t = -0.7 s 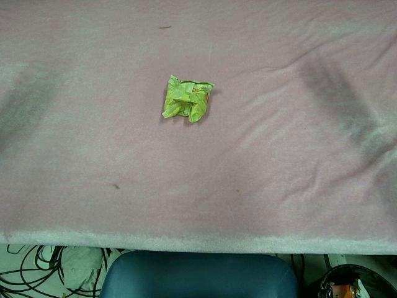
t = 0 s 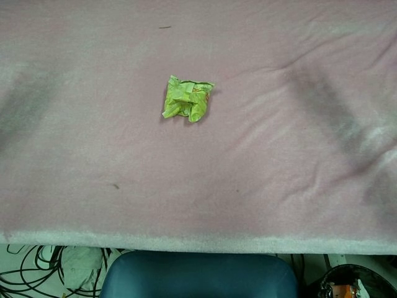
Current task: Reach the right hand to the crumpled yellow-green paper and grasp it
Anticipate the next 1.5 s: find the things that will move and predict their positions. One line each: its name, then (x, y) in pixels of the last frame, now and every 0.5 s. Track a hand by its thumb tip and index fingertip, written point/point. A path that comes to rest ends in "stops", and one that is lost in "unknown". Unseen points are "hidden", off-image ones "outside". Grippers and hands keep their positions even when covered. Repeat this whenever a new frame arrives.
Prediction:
right robot hand: outside (283, 83)/(262, 7) (202, 107)/(181, 48) (183, 115)/(168, 83)

